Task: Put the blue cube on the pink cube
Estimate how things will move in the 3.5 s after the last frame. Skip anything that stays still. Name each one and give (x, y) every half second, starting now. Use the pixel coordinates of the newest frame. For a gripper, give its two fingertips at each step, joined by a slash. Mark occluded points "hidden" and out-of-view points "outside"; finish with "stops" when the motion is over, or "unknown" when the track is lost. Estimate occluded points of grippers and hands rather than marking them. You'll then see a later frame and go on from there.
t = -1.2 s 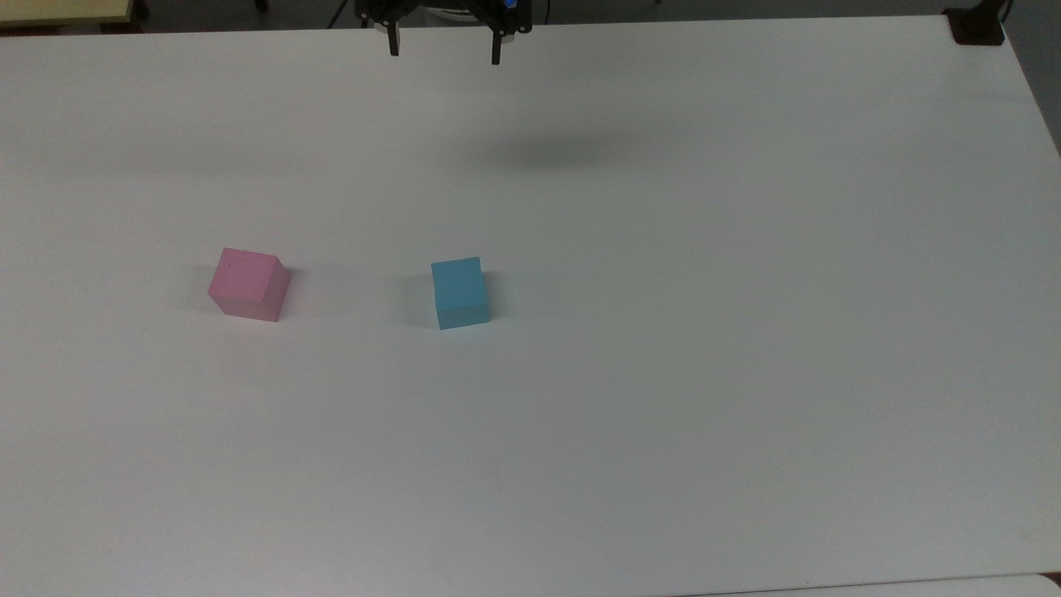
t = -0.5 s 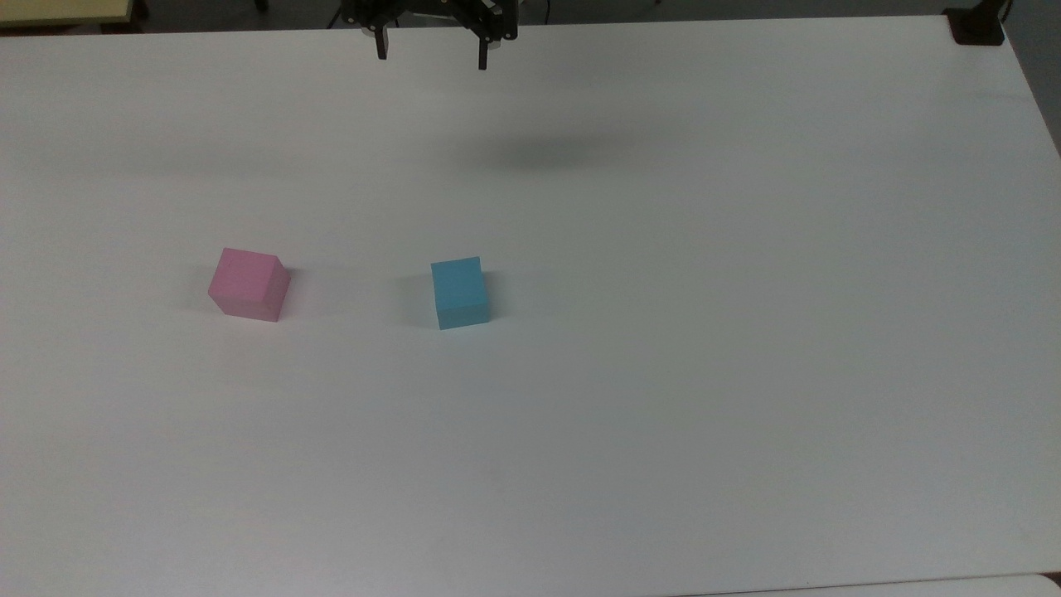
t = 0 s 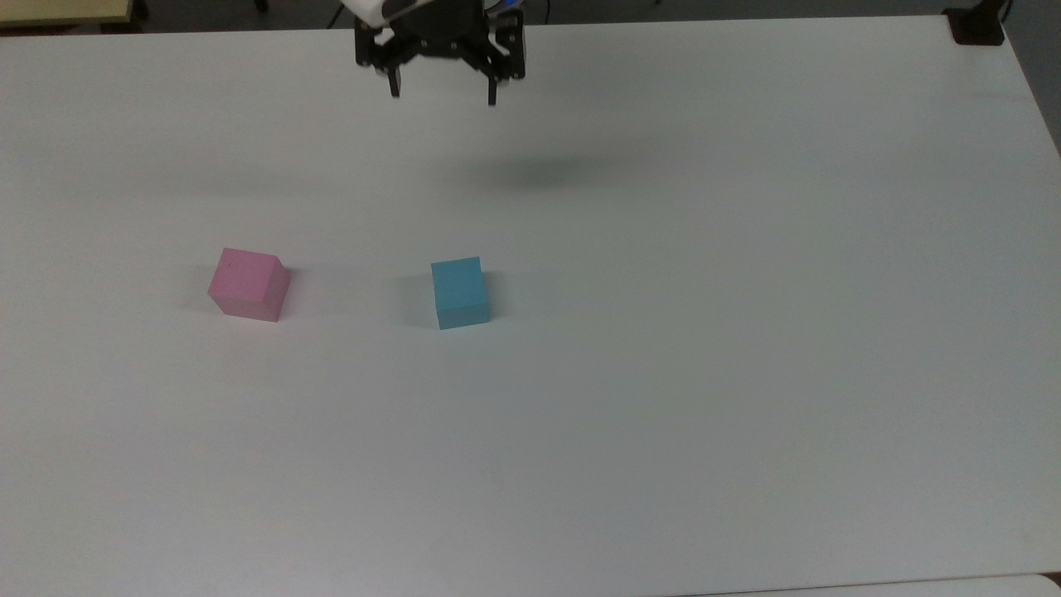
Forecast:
blue cube: (459, 292) (459, 292) (460, 293) (416, 283) (304, 261) (226, 255) (224, 264) (224, 264)
gripper: (399, 90)/(486, 98) (415, 217)/(496, 214) (423, 291)/(495, 284) (415, 299)/(460, 297) (270, 258)/(320, 259) (186, 253)/(249, 258) (166, 245)/(248, 255) (254, 146)/(346, 166)

